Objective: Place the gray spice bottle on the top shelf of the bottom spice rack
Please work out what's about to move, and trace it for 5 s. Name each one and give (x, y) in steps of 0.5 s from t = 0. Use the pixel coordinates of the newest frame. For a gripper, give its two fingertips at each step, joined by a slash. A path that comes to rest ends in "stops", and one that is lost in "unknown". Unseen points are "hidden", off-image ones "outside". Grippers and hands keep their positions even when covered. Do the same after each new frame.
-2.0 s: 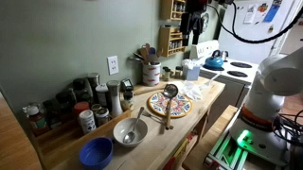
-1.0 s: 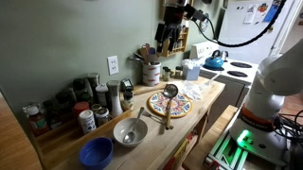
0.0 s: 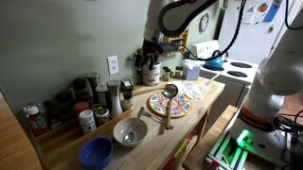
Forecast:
gray spice bottle: (129, 100) (129, 100) (129, 100) (129, 100) (129, 100) (129, 100) (128, 91) (134, 74) (143, 62) (150, 57) (160, 47)
gripper: (150, 70)/(140, 74) (149, 73)/(139, 77) (143, 79)/(132, 83) (138, 83)/(126, 87) (134, 86)/(122, 90) (133, 88)/(123, 92) (131, 87)/(124, 89) (134, 66)/(127, 67) (149, 53)/(144, 55) (153, 52)/(147, 54) (163, 41)/(157, 42)

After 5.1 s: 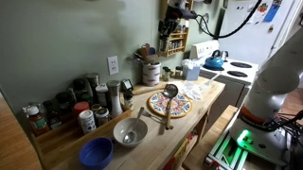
gray spice bottle: (163, 44) (174, 37) (181, 34) (183, 32) (184, 29) (182, 26) (178, 25) (176, 26) (175, 27) stops
gripper: (167, 38)/(161, 39) (177, 31)/(173, 32) (184, 29)/(180, 30) (186, 28)/(181, 30) (188, 24)/(184, 25) (185, 22)/(181, 22) (181, 22)/(178, 21) (179, 23)/(175, 22) (177, 25)/(173, 24) (175, 27)/(172, 26) (176, 28)/(172, 28)

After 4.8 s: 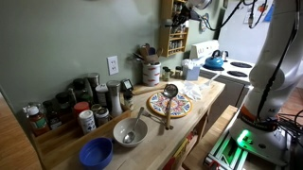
gripper: (176, 27)/(172, 27) (175, 28)/(171, 28) (174, 28)/(170, 28) (176, 28)/(172, 27) (178, 28)/(174, 27) (179, 28)/(178, 28) (179, 30)/(179, 30) (176, 32)/(176, 32) (175, 32)/(175, 32) stops

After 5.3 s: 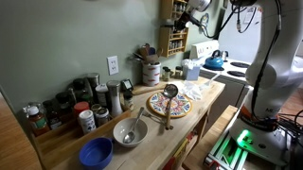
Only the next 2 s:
gripper: (174, 33)/(174, 33) (177, 30)/(177, 30) (186, 30)/(186, 30) (198, 25)/(195, 24) (198, 23)/(194, 25)

